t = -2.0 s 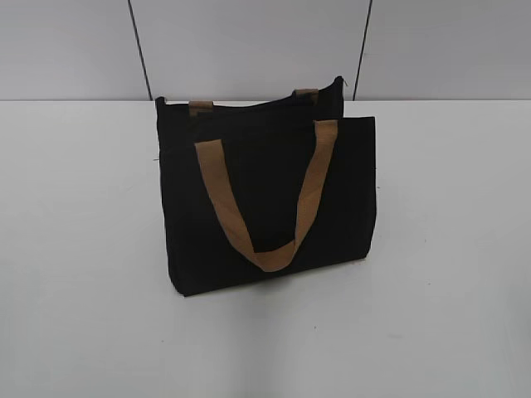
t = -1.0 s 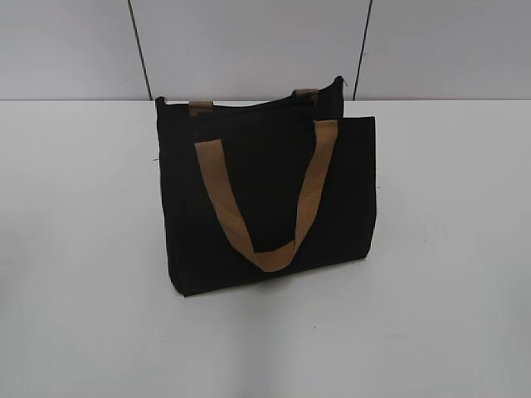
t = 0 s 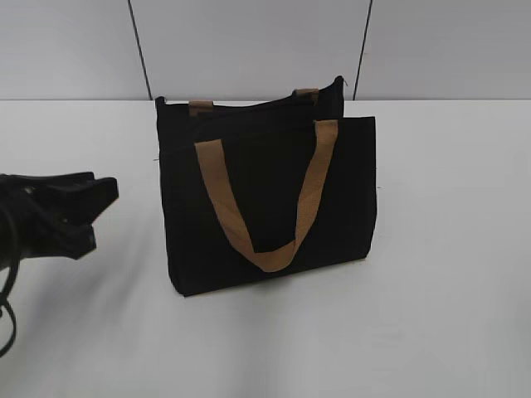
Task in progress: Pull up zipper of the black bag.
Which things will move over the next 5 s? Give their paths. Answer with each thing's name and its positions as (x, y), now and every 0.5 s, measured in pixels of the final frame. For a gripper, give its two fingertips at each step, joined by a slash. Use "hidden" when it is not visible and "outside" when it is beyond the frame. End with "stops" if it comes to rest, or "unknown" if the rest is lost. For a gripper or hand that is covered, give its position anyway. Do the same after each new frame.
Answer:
metal zipper pull with ring: hidden hidden hidden hidden (158, 152) (177, 118) (178, 111) (177, 111) (183, 125) (183, 124) (183, 121)
robot's left gripper: (93, 180)/(112, 186) (131, 209)/(156, 220) (157, 205)/(181, 215) (180, 206)/(186, 209) (165, 169)/(165, 169) (129, 95)/(129, 95) (121, 81)/(121, 81) (119, 83)/(119, 83) (138, 99)/(138, 99) (142, 95)/(142, 95) (141, 88)/(141, 88)
robot's right gripper: outside outside outside outside outside outside outside outside (435, 222)/(453, 199) (284, 168)/(297, 143) (184, 152)/(198, 131)

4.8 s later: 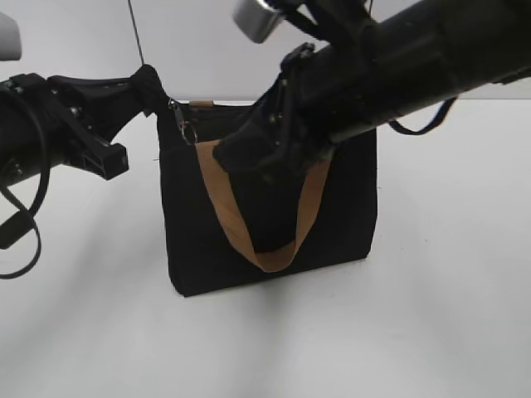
metal zipper pull with ring: (183, 124) (183, 118) stops
robot's left gripper: (141, 90)/(141, 90) (141, 87)/(141, 87) (140, 79)/(140, 79) (140, 80)/(140, 80) (141, 92)/(141, 92) (140, 99)/(141, 99) (138, 125)/(138, 126) (138, 125)/(138, 125) (140, 108)/(140, 108) stops
robot's right gripper: (216, 156)/(230, 133) (182, 145)/(197, 125) (179, 131)/(196, 113) (182, 140)/(196, 127) (188, 133)/(189, 132) (189, 132)/(189, 132) (189, 127)/(189, 127) (189, 130)/(189, 130) (189, 134)/(189, 134) stops

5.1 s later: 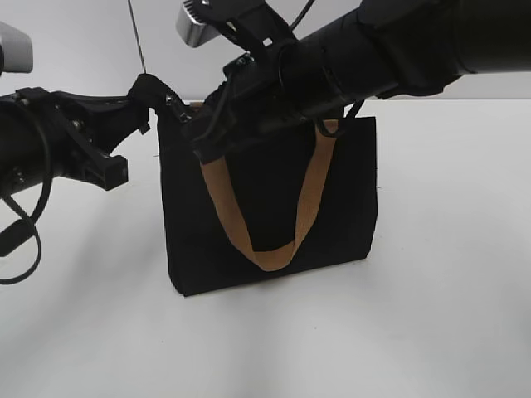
metal zipper pull with ring: (182, 114) (183, 113) (183, 113) (183, 114) (180, 117) (187, 115) (189, 117) (192, 121) (208, 123) (247, 112) (308, 105)
robot's left gripper: (140, 109)/(140, 109) (139, 113)/(139, 113) (139, 113)/(139, 113) (139, 113)/(139, 113) (139, 113)/(139, 113) (139, 115)/(139, 115) (125, 154)/(125, 154) (107, 150)/(107, 150) stops
robot's right gripper: (188, 134)/(190, 132) (189, 131)/(191, 129) (186, 133)/(194, 126) (186, 133)/(194, 126) (181, 133)/(189, 127) (190, 123)/(190, 123) (206, 122)/(206, 122) (208, 121)/(208, 121) (227, 120)/(227, 120) (265, 109)/(265, 109) (324, 109)/(324, 109)

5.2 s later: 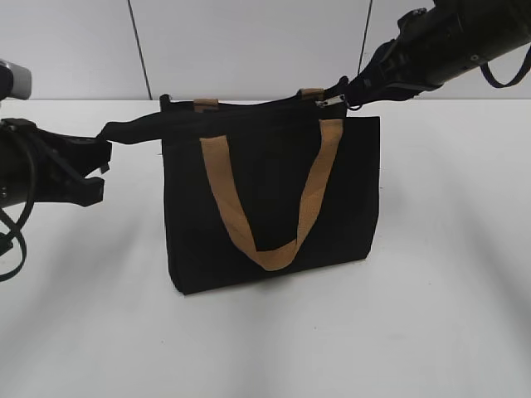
metal zipper pull with ring: (337, 101) (333, 105) (319, 110) stops
robot's left gripper: (106, 151)/(106, 151) (97, 155)/(100, 155) (49, 186)/(91, 187) outside/(26, 216) outside outside outside stops
robot's right gripper: (352, 99)/(352, 99) (342, 96)/(352, 92) (334, 125)/(358, 121) (347, 140)/(371, 127) (469, 160)/(503, 138) outside outside stops

